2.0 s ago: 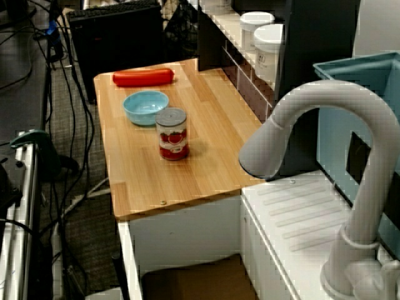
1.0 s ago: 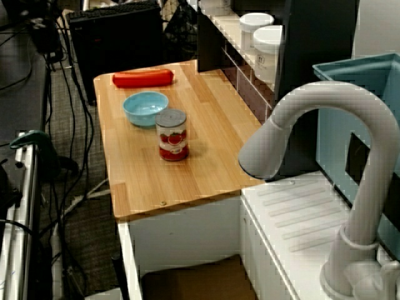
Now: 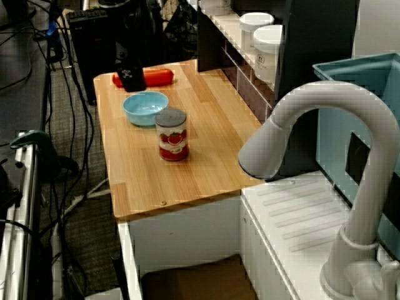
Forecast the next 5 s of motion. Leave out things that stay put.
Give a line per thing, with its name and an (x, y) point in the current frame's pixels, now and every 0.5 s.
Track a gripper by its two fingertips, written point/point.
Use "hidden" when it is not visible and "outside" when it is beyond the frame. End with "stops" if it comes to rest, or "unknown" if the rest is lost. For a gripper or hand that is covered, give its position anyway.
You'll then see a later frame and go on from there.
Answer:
red and white tomato can: (173, 134) (173, 134) (173, 134) (173, 134) (173, 134) (173, 134) (173, 134) (173, 134) (172, 125) (172, 110) (174, 96)
black robot gripper: (136, 90)/(134, 84) (125, 89)/(124, 84) (131, 101)/(129, 95) (133, 107)/(132, 102) (146, 140)/(145, 134) (161, 160)/(159, 153) (174, 173)/(173, 167) (185, 182)/(183, 175) (182, 168)/(180, 162) (181, 147)/(180, 141) (186, 122)/(184, 118)

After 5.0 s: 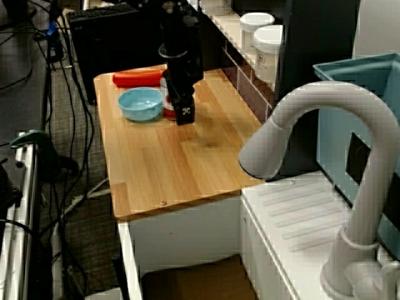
red and white tomato can: (174, 96) (174, 94) (174, 94) (174, 94) (174, 94) (174, 95) (173, 96) (173, 102) (173, 117) (174, 125) (173, 134)
black robot gripper: (186, 122)/(184, 118) (180, 113)/(179, 108) (173, 82)/(171, 77) (168, 60)/(168, 55) (173, 68)/(172, 63) (176, 76)/(175, 71) (177, 82)/(176, 78) (177, 86)/(176, 82) (177, 98)/(176, 94) (174, 105)/(172, 101) (169, 112)/(168, 108)

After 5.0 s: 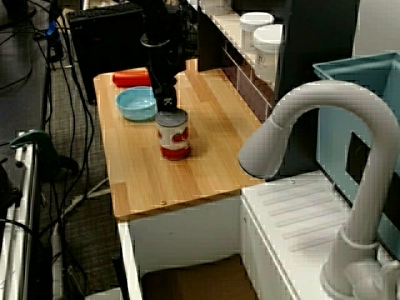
red and white tomato can: (173, 134) (171, 144) (170, 147) (170, 147) (170, 147) (170, 147) (170, 147) (177, 144) (194, 139) (205, 136) (209, 133)
black robot gripper: (169, 112)/(168, 108) (163, 122)/(162, 118) (156, 122)/(154, 118) (145, 135)/(143, 130) (133, 148)/(132, 142) (122, 160)/(121, 154) (137, 164)/(136, 157) (159, 165)/(158, 159) (182, 162)/(181, 156) (193, 154)/(192, 148) (188, 145)/(186, 139)

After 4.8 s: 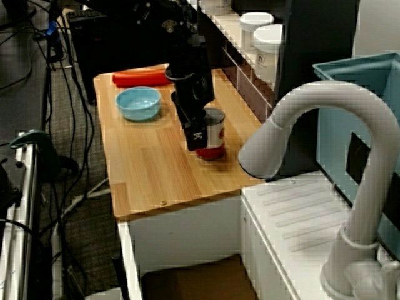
light blue bowl: (138, 103) (138, 103) (138, 103) (138, 103) (138, 103) (139, 103) (133, 97) (133, 74) (138, 53) (142, 29) (139, 8)
black robot gripper: (198, 148)/(196, 142) (174, 140)/(172, 135) (142, 118)/(140, 110) (132, 117)/(129, 103) (133, 120)/(131, 105) (139, 120)/(137, 111) (136, 113)/(134, 108) (135, 89)/(133, 84) (139, 66)/(138, 61) (143, 40)/(142, 35) (141, 19)/(139, 14)

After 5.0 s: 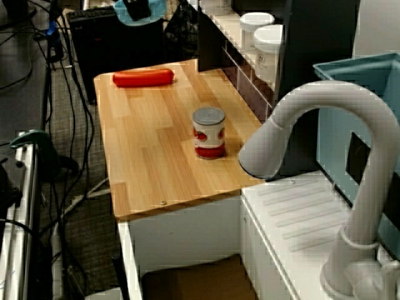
light blue bowl: (139, 8) (141, 4) (146, 24) (150, 45) (148, 71) (145, 98) (144, 104) stops
black robot gripper: (141, 19)/(139, 14) (141, 10)/(140, 5) (146, 34)/(145, 29) (151, 58)/(150, 53) (149, 86)/(148, 81) (146, 115)/(145, 110) (145, 122)/(143, 112) (142, 117)/(140, 103) (135, 101)/(133, 87) (120, 74)/(119, 62) (114, 56)/(112, 44)

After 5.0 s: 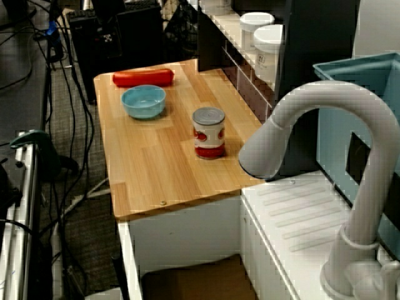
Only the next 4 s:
red toy sausage: (143, 77) (143, 77) (143, 77) (142, 76) (136, 71) (131, 66) (137, 61) (145, 63) (144, 83)
black robot gripper: (114, 56)/(112, 44) (125, 63)/(123, 51) (137, 73)/(135, 61) (147, 84)/(145, 73) (140, 80)/(138, 69) (132, 75)/(130, 65) (138, 70)/(136, 59) (146, 72)/(144, 61) (144, 95)/(142, 83)

